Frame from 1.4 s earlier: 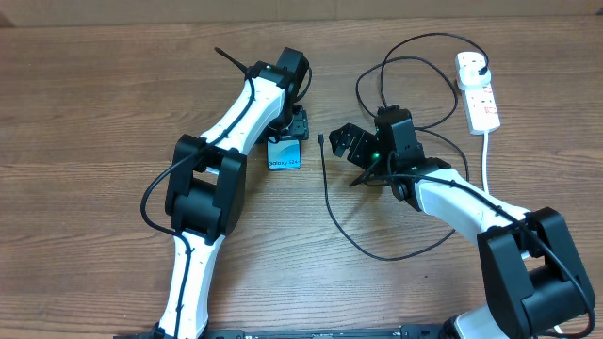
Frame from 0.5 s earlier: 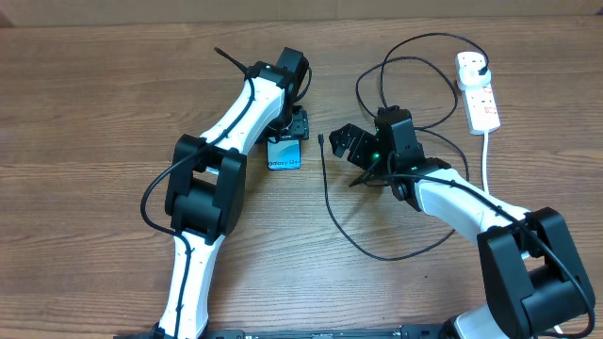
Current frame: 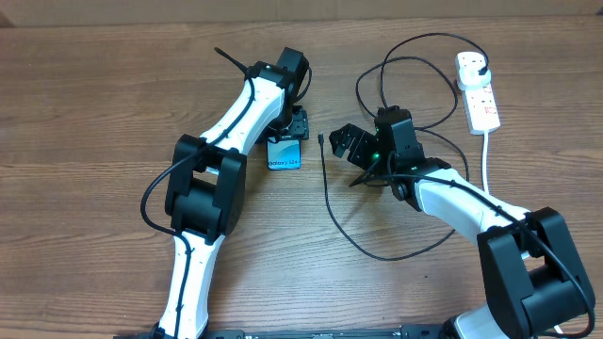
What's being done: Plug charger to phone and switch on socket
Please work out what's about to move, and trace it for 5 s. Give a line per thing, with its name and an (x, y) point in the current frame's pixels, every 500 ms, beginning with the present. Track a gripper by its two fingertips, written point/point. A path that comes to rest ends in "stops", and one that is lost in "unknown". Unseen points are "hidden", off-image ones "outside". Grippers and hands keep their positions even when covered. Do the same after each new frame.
blue Galaxy smartphone: (284, 141) (284, 141) (284, 141) (284, 141) (284, 141) (284, 141) (284, 141) (282, 142) (278, 138) (278, 127) (278, 124)
robot's left gripper: (268, 141)/(297, 138) (268, 141)/(297, 138) (268, 141)/(297, 138) (268, 141)/(298, 139) (269, 141)/(296, 139) (269, 141)/(295, 139) (269, 141)/(295, 139) (269, 140)/(294, 139) (264, 138)/(289, 136) (265, 124)/(290, 123) (264, 121)/(290, 120)

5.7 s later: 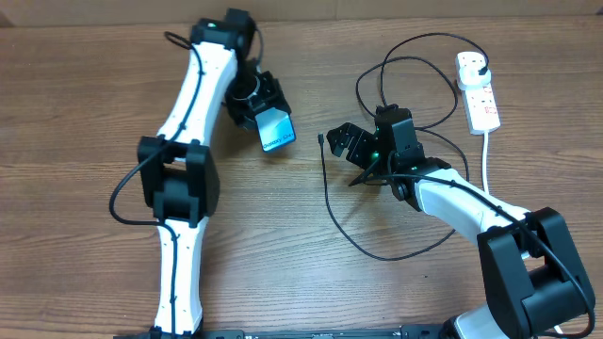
blue Galaxy smartphone: (269, 121) (278, 119) (284, 121) (291, 116) (283, 119) (269, 121) (281, 127) (296, 134) (298, 135) stops
robot's left gripper: (262, 124)/(285, 112) (276, 130)/(296, 111) (280, 131)/(295, 108) (286, 125)/(298, 99) (276, 131)/(291, 108) (262, 135)/(278, 112) (276, 140)/(293, 119) (293, 147)/(312, 127) (296, 148)/(315, 128) stops
robot's right gripper: (331, 137)/(363, 152) (331, 137)/(363, 152) (331, 138)/(363, 152) (330, 138)/(362, 152) (320, 137)/(350, 150) (309, 129)/(333, 144) (291, 139)/(315, 149) (293, 139)/(315, 148) (299, 139)/(315, 145) (301, 140)/(314, 145) (305, 142)/(314, 146)

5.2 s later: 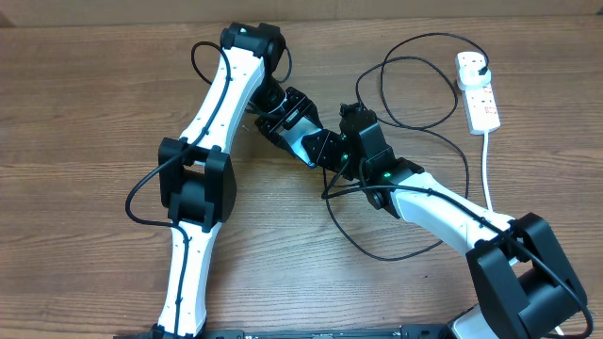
blue Galaxy smartphone: (301, 137) (295, 147) (290, 158) (289, 160) (291, 159) (291, 135) (301, 108) (312, 88) (316, 80) (318, 76) (317, 71)
robot's left gripper: (298, 150)/(317, 130) (298, 150)/(317, 130) (307, 139)/(307, 139) (304, 137)/(304, 137) (262, 118)/(262, 118) (260, 113)/(260, 113) (269, 108)/(272, 104) (271, 116)/(286, 91) (304, 102)/(319, 81) (316, 83)/(328, 65) (320, 66)/(327, 51)
robot's right gripper: (305, 142)/(314, 146) (307, 143)/(312, 145) (309, 145)/(310, 145) (309, 145)/(309, 145) (311, 142)/(311, 142) (316, 119)/(316, 119) (331, 96)/(331, 96) (346, 78)/(346, 78) (347, 75)/(347, 75) (346, 78)/(346, 78) (337, 80)/(337, 80)

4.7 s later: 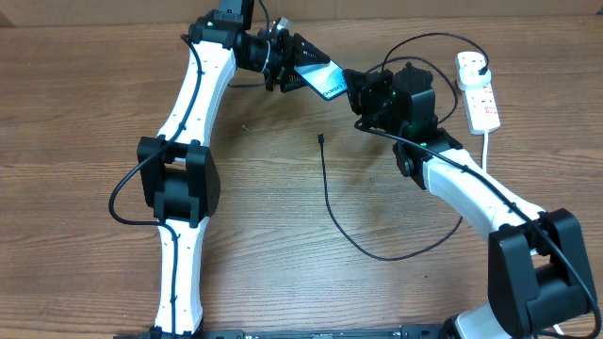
blue Galaxy smartphone: (318, 73) (316, 69) (314, 64) (302, 70) (281, 84) (260, 98) (214, 86) (203, 90) (222, 108) (227, 117) (227, 119)
robot's left gripper: (318, 76)/(327, 60) (322, 58)/(325, 51) (324, 54)/(324, 54) (313, 54)/(313, 54) (276, 78)/(276, 78) (272, 92)/(272, 92) (218, 71)/(218, 70) (212, 76)/(212, 76) (236, 100)/(236, 100) (239, 105)/(239, 105) (238, 109)/(238, 109)
robot's right gripper: (344, 78)/(344, 78) (332, 79)/(333, 79) (332, 82)/(332, 82) (322, 79)/(332, 99) (339, 113)/(358, 129) (347, 106)/(371, 113) (329, 113)/(353, 116) (327, 113)/(350, 115) (328, 114)/(350, 115) (325, 120)/(340, 121) (323, 134)/(335, 133)

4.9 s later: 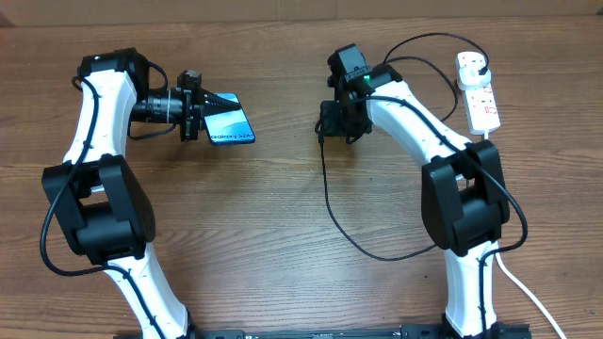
blue Galaxy smartphone: (227, 120) (227, 118) (227, 118) (227, 118) (227, 118) (227, 118) (227, 115) (226, 109) (225, 103) (229, 97) (236, 91)
black charger cable: (403, 139) (403, 139) (403, 139) (403, 139) (406, 141) (406, 142) (403, 143) (398, 144) (393, 146) (390, 144) (388, 143)
robot's left gripper: (238, 110)/(238, 109) (238, 107)/(238, 107) (238, 107)/(238, 107) (238, 107)/(238, 107) (238, 107)/(238, 107) (237, 109)/(237, 108) (238, 103)/(238, 103) (236, 94)/(236, 94) (235, 91)/(235, 91) (237, 79)/(237, 79) (246, 75)/(246, 75)
robot's right gripper: (324, 131)/(337, 131) (314, 144)/(325, 141) (317, 141)/(326, 139) (319, 141)/(319, 141) (335, 144)/(335, 144) (334, 146)/(334, 146) (313, 156)/(313, 156) (292, 156)/(292, 156) (277, 163)/(277, 163) (265, 153)/(265, 153) (262, 146)/(262, 147)

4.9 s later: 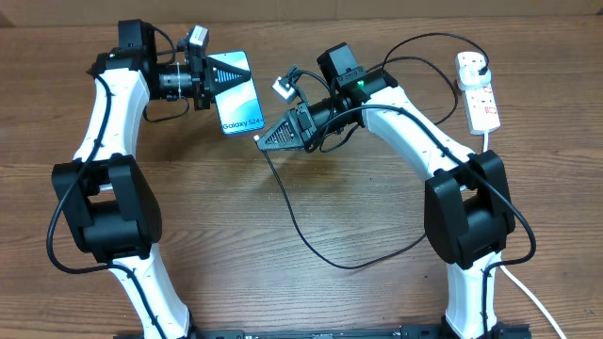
blue Galaxy smartphone: (236, 92) (236, 84) (236, 76) (238, 74) (241, 73) (248, 70) stops
robot's left gripper: (246, 76)/(247, 76) (246, 73)/(246, 73) (247, 61)/(247, 61) (250, 58)/(250, 58) (250, 58)/(250, 58) (260, 54)/(260, 54) stops
robot's right gripper: (262, 147)/(262, 147) (260, 142)/(260, 142) (257, 137)/(257, 137) (260, 130)/(260, 130) (263, 122)/(264, 122) stops

